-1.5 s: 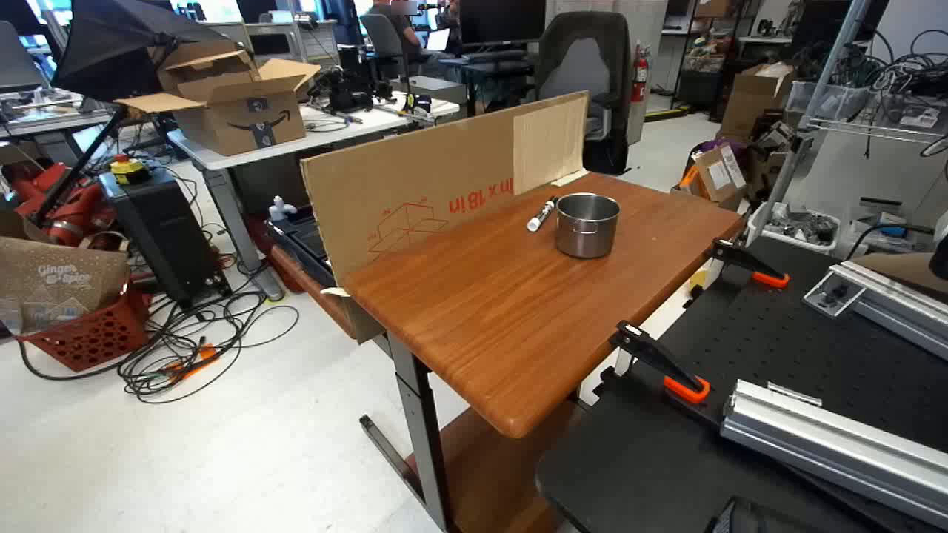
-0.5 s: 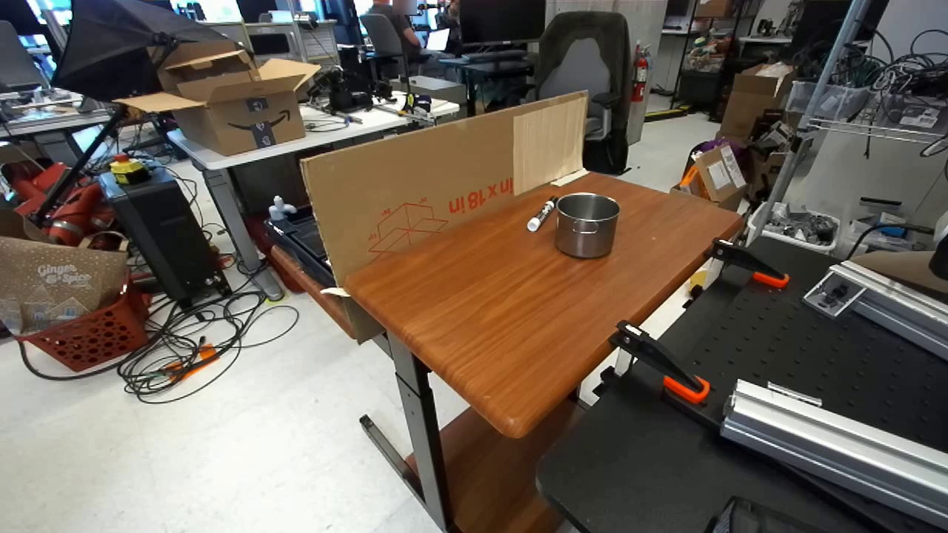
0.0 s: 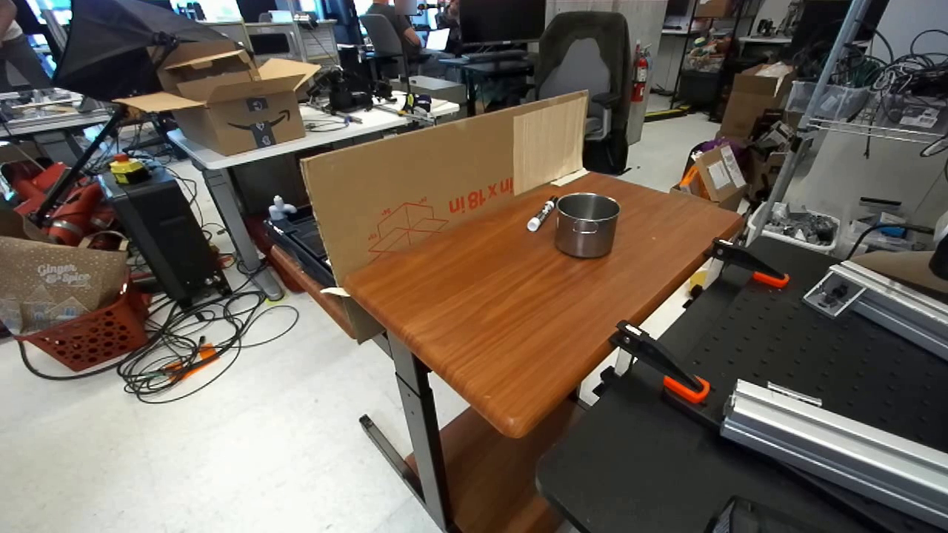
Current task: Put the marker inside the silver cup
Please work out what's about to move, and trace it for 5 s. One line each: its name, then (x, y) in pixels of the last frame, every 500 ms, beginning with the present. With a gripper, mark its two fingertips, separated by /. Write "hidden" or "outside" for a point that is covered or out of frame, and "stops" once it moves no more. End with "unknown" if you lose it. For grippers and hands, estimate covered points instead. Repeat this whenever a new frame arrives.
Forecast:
black and white marker: (542, 213) (542, 213) (542, 213) (542, 213) (542, 213) (542, 213) (542, 213) (536, 212) (529, 212) (524, 206) (528, 169)
gripper: outside (674, 36)/(607, 15) (634, 87)/(575, 72) (601, 128)/(551, 116) (577, 160)/(532, 152) (569, 181)/(525, 176) (568, 197)/(524, 193) (554, 206)/(518, 204) (535, 204)/(524, 204) (531, 204)/(521, 203) (526, 161)/(516, 160)

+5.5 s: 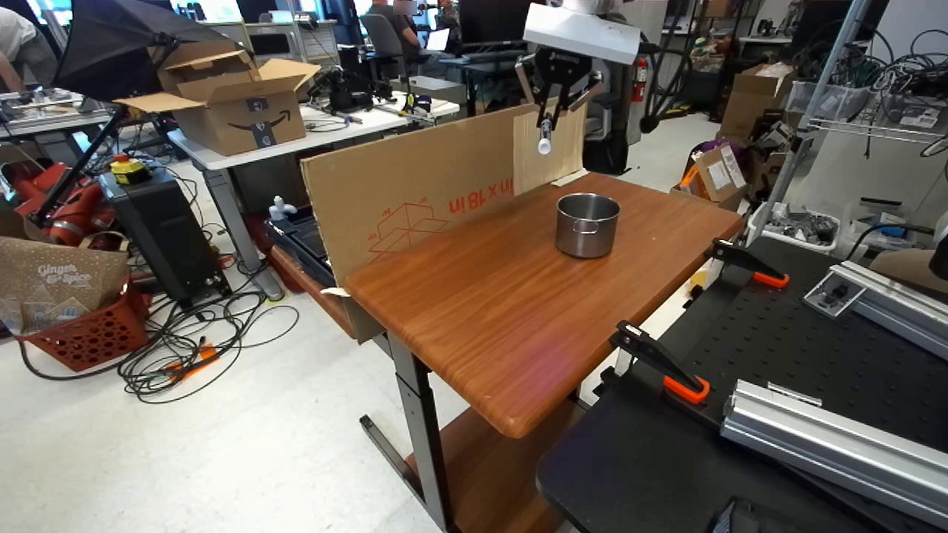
black and white marker: (545, 135) (579, 130) (575, 147) (588, 172) (591, 185) (588, 188) (587, 190) (591, 200) (592, 206) stops
gripper: (550, 127)/(539, 125) (583, 115)/(572, 114) (577, 129)/(566, 128) (590, 152)/(578, 153) (593, 163)/(581, 164) (588, 165)/(576, 166) (584, 159)/(573, 160) (587, 167)/(576, 169) (592, 172)/(580, 175) (607, 170)/(565, 179) (613, 166)/(559, 178)

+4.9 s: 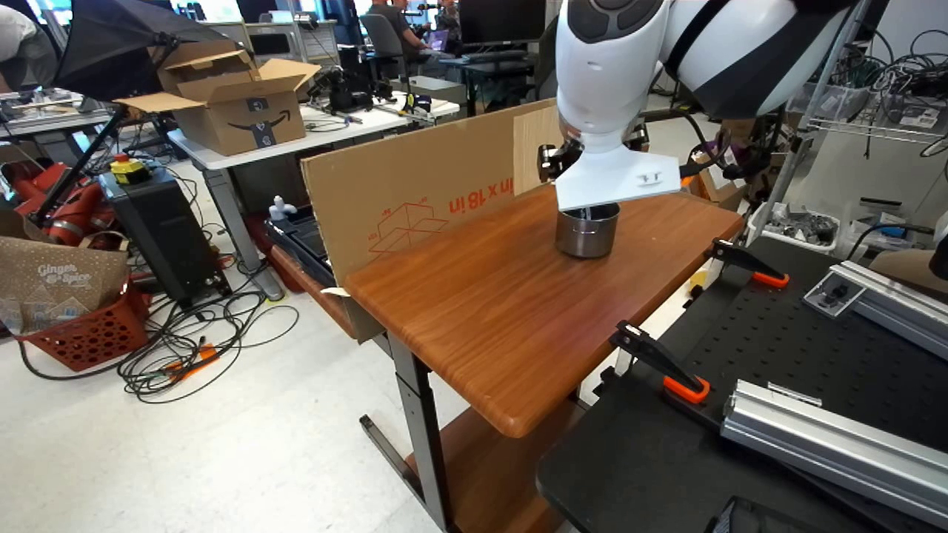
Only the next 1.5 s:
gripper: (614, 167)/(559, 178) (604, 148)/(548, 157) (584, 104)/(525, 104) (586, 102)/(526, 101)

